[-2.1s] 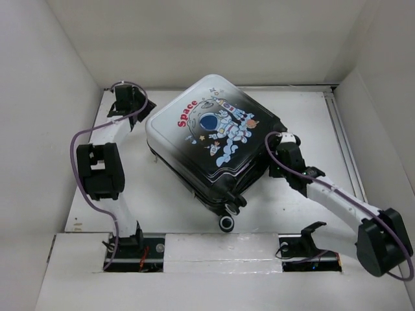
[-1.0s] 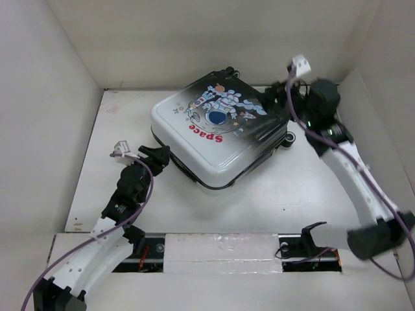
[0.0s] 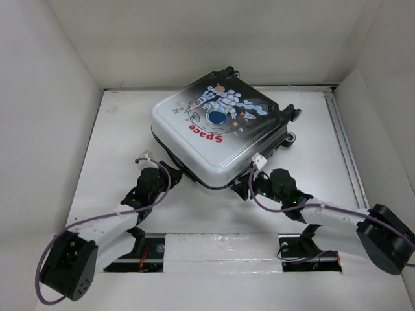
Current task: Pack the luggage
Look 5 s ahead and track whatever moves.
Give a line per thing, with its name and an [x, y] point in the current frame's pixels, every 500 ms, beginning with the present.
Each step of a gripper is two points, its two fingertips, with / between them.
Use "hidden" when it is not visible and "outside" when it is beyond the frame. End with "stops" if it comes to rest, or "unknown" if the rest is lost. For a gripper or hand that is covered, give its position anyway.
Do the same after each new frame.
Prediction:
black and white space-print suitcase: [219, 128] [220, 128] [220, 128] [221, 128] [222, 128] [222, 128] [219, 126] [208, 123] [215, 127] stops
robot's left gripper: [174, 175]/[180, 171] [181, 174]/[186, 171] [187, 176]/[191, 174] [187, 176]/[191, 174] [168, 170]/[181, 161] [137, 114]/[144, 100] [145, 92]/[154, 79] [146, 127]/[153, 114] [147, 128]/[155, 117] [201, 141]/[210, 141] [203, 178]/[208, 179]
robot's right gripper: [230, 187]/[236, 179] [228, 183]/[228, 183] [212, 195]/[212, 195] [195, 189]/[197, 187] [179, 208]/[191, 194] [266, 142]/[266, 142] [281, 148]/[281, 148] [263, 115]/[263, 115] [262, 92]/[273, 91] [272, 149]/[272, 149] [261, 177]/[267, 175]

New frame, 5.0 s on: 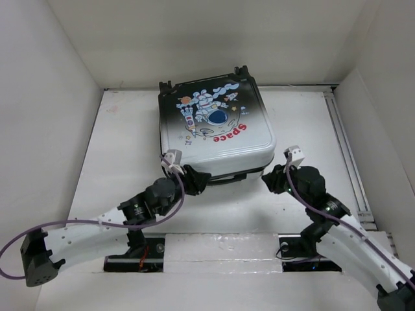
black and white space-print suitcase: [216, 128] [216, 128] [217, 127] [217, 125] [209, 126] [227, 124] [229, 123] [228, 124] [231, 126] [226, 125] [233, 126]
robot's left gripper: [204, 172]/[210, 173] [193, 187]/[201, 186] [195, 183]/[204, 181] [198, 180]/[206, 179] [208, 185]/[215, 185] [181, 177]/[194, 172] [147, 138]/[148, 136] [171, 143]/[172, 142] [175, 146]/[175, 145] [170, 147]/[171, 146] [176, 151]/[177, 150]
robot's right gripper: [262, 175]/[267, 174] [258, 171]/[265, 169] [259, 168]/[261, 168] [255, 172]/[255, 172] [230, 184]/[230, 184] [263, 171]/[263, 171] [263, 171]/[263, 171] [253, 176]/[253, 176] [216, 180]/[216, 180] [186, 179]/[186, 179] [193, 166]/[199, 158]

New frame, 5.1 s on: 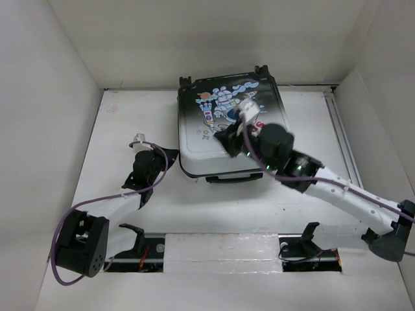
black and white space-print suitcase: [234, 126] [234, 126] [230, 123] [222, 118] [230, 117] [230, 117] [230, 117] [230, 117] [230, 117] [225, 121] [218, 126]
robot's left gripper: [177, 151]/[178, 150] [178, 151]/[179, 150] [179, 153]/[180, 152] [187, 157]/[189, 157] [197, 161]/[201, 161] [156, 128]/[164, 115] [157, 107]/[163, 91] [159, 113]/[165, 96] [167, 107]/[169, 98] [157, 117]/[160, 106] [149, 128]/[152, 118]
robot's right gripper: [215, 133]/[216, 132] [301, 107]/[301, 107] [272, 95]/[272, 95] [256, 80]/[260, 79] [250, 68]/[263, 61] [255, 165]/[257, 164] [249, 180]/[258, 175] [241, 185]/[250, 179] [239, 177]/[247, 172] [244, 179]/[245, 178] [256, 177]/[257, 176]

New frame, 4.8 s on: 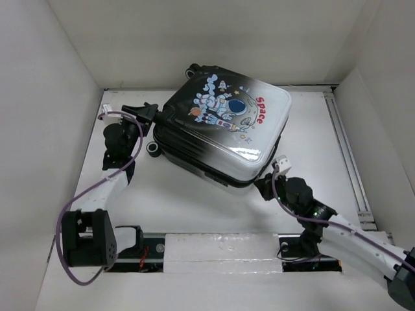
black and white space-print suitcase: [220, 124] [213, 128] [215, 126] [216, 119] [217, 124] [219, 124] [218, 119] [210, 118] [202, 116] [196, 115] [196, 115]
robot's left gripper: [152, 115]/[155, 105] [144, 137]/[148, 127] [142, 141]/[146, 130] [154, 141]/[158, 133] [152, 144]/[157, 135] [151, 144]/[157, 135] [147, 128]/[147, 127] [197, 137]/[198, 137] [227, 170]/[228, 170] [217, 172]/[219, 172] [208, 171]/[209, 171]
robot's right gripper: [253, 181]/[254, 180] [253, 184]/[253, 184] [252, 202]/[252, 202] [274, 150]/[274, 150] [251, 183]/[251, 183] [260, 170]/[266, 169] [269, 163]/[286, 162] [265, 159]/[276, 155] [255, 161]/[264, 154] [247, 163]/[256, 154] [241, 174]/[248, 166]

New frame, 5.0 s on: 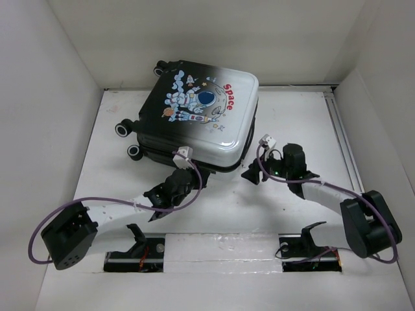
robot's left gripper: [208, 171]/[209, 171] [209, 173]/[210, 173] [214, 172]/[215, 172] [219, 170]/[221, 170] [209, 165]/[213, 165] [132, 131]/[142, 114] [121, 137]/[120, 118] [126, 127]/[125, 108] [123, 126]/[123, 111] [124, 118]/[126, 99] [118, 127]/[123, 106]
robot's right gripper: [241, 174]/[248, 166] [239, 165]/[242, 162] [236, 174]/[237, 173] [229, 180]/[230, 179] [219, 180]/[220, 179] [217, 182]/[218, 181] stops

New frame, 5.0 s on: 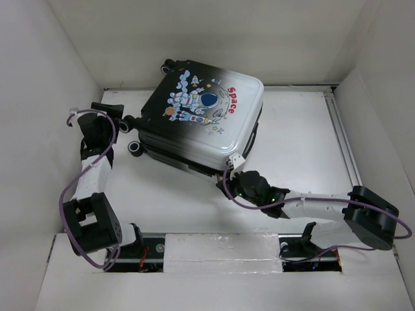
black and white space-print suitcase: [200, 117] [201, 117] [207, 116] [226, 115] [237, 116] [242, 119] [244, 122] [244, 123] [244, 123] [242, 123] [233, 122]
robot's left gripper: [118, 126]/[123, 106] [133, 127]/[139, 109] [141, 125]/[144, 113] [171, 135]/[176, 124] [204, 151]/[211, 144] [210, 156]/[217, 149] [195, 157]/[213, 150] [151, 126]/[160, 109] [175, 112]/[177, 99] [177, 107]/[176, 96] [176, 106]/[173, 98]
robot's right gripper: [216, 184]/[217, 183] [215, 184]/[216, 183] [228, 178]/[229, 178] [256, 163]/[257, 162] [224, 181]/[225, 180] [224, 184]/[225, 183] [230, 195]/[239, 187] [239, 187]/[250, 180] [237, 189]/[248, 181] [237, 188]/[248, 180] [253, 171]/[265, 167]

